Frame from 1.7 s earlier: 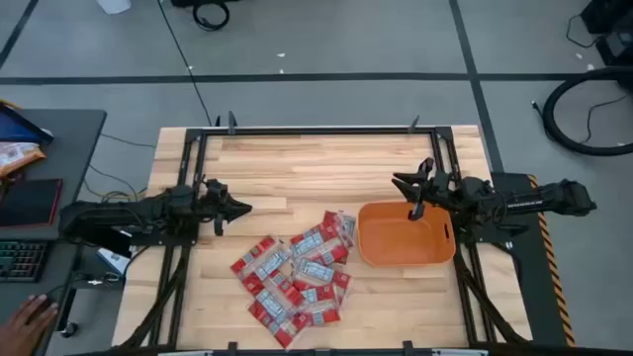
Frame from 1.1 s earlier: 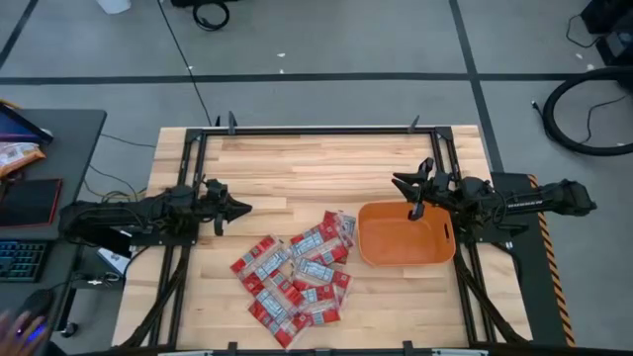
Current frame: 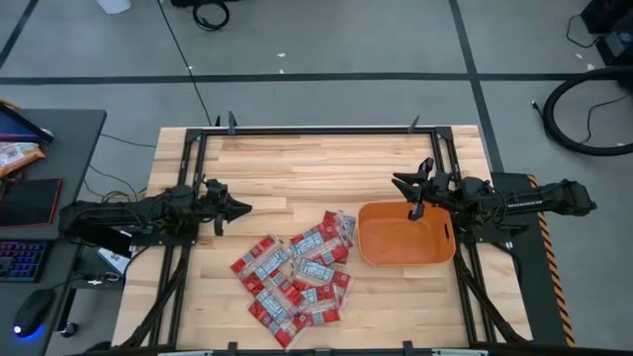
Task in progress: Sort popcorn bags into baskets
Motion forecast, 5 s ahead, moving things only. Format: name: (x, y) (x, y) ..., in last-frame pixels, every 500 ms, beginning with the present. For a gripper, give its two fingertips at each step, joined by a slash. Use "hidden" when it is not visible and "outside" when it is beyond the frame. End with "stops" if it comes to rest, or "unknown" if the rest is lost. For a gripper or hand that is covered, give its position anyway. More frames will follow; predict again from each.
robot's left gripper: (252, 208)/(252, 209) (252, 208)/(252, 209) (252, 208)/(252, 209) (252, 205)/(252, 206) (252, 208)/(252, 209) (224, 221)/(222, 223) (232, 197)/(231, 199) (238, 200)/(237, 202) (242, 209)/(241, 211) stops
robot's right gripper: (391, 179)/(392, 173) (391, 179)/(392, 173) (391, 179)/(392, 173) (391, 179)/(392, 173) (391, 179)/(392, 173) (392, 178)/(393, 172) (401, 170)/(401, 163) (340, 192)/(341, 186) (320, 222)/(320, 216) (324, 235)/(323, 221) (333, 238)/(331, 222)

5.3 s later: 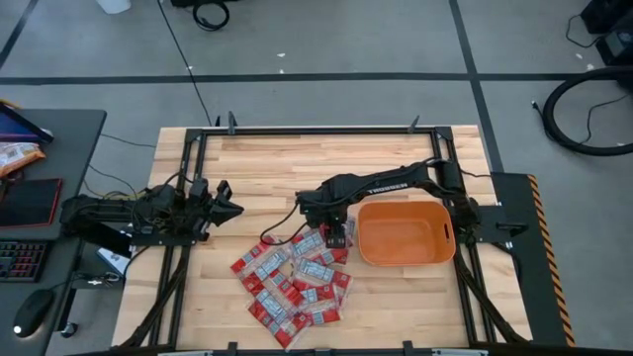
red popcorn bag: (315, 241) (316, 241) (318, 230) (324, 223) (338, 222) (364, 218) (390, 214) (397, 215) (394, 220) (398, 227) (396, 238)
red popcorn bag: (318, 243) (318, 243) (313, 230) (310, 222) stops
robot's right gripper: (332, 237)/(332, 225) (333, 231)/(333, 231) (330, 204)/(330, 204) (339, 204)/(339, 204) (369, 207)/(369, 207) (412, 206)/(412, 205) (421, 205)/(421, 204) (421, 207)/(421, 207) (417, 217)/(417, 216) (425, 227)/(425, 227) (426, 245)/(426, 240)

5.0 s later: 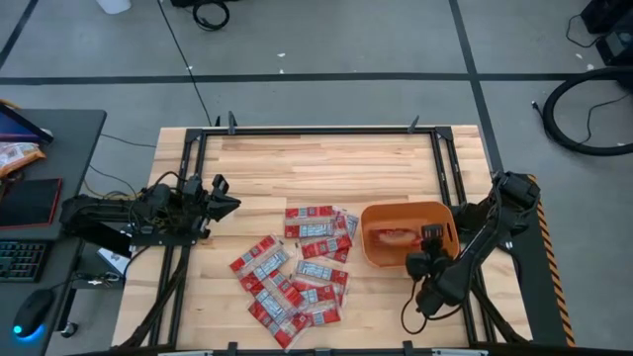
red popcorn bag: (310, 222) (310, 222) (310, 222) (310, 222) (310, 222) (310, 222) (311, 222) (315, 224) (333, 234) (383, 242) (407, 247)
robot's right gripper: (426, 245)/(426, 240) (410, 242)/(410, 233) (355, 238)/(356, 228) (330, 247)/(329, 238) (308, 243)/(306, 231) (306, 239)/(304, 226) (309, 227)/(308, 223) (310, 223)/(310, 223) (333, 236)/(333, 235) (388, 243)/(388, 242) (403, 250)/(403, 250)

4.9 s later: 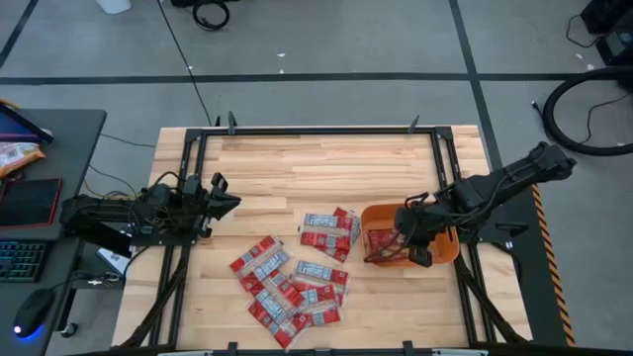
robot's right gripper: (403, 248)/(403, 247) (400, 252)/(400, 251) (401, 243)/(403, 237) (381, 214)/(383, 207) (344, 222)/(344, 214) (339, 247)/(336, 237) (347, 254)/(343, 243) (349, 247)/(345, 235) (345, 239)/(343, 233) (341, 232)/(341, 232) (330, 225)/(330, 225)

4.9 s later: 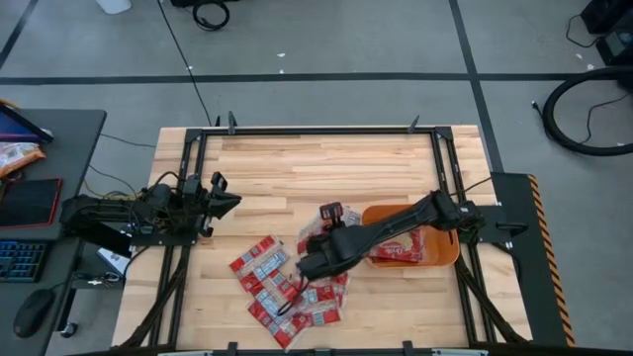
red popcorn bag: (322, 230) (336, 227) (350, 226) (375, 232) (411, 226) (409, 232) (408, 238) (407, 243) stops
robot's right gripper: (332, 227)/(332, 227) (335, 218)/(335, 218) (352, 218)/(352, 218) (382, 217)/(382, 217) (418, 213)/(418, 213) (426, 217)/(426, 217) (409, 235)/(409, 234) (393, 246)/(393, 239) (355, 231)/(356, 223) (305, 264)/(302, 252) (290, 271)/(284, 256)

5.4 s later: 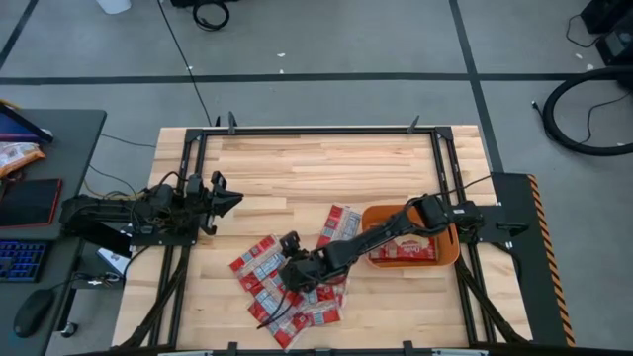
red popcorn bag: (260, 262) (260, 262) (260, 261) (261, 258) (284, 264) (318, 280) (348, 254) (376, 236) (404, 234) (407, 240) (410, 246)
robot's right gripper: (288, 264)/(282, 251) (285, 261)/(279, 249) (286, 258)/(282, 253) (285, 253)/(285, 252) (295, 245)/(295, 244) (347, 267)/(346, 267) (380, 247)/(379, 247) (409, 238)/(409, 237) (434, 237)/(435, 237) (439, 242)/(439, 241) (433, 236)/(435, 231)

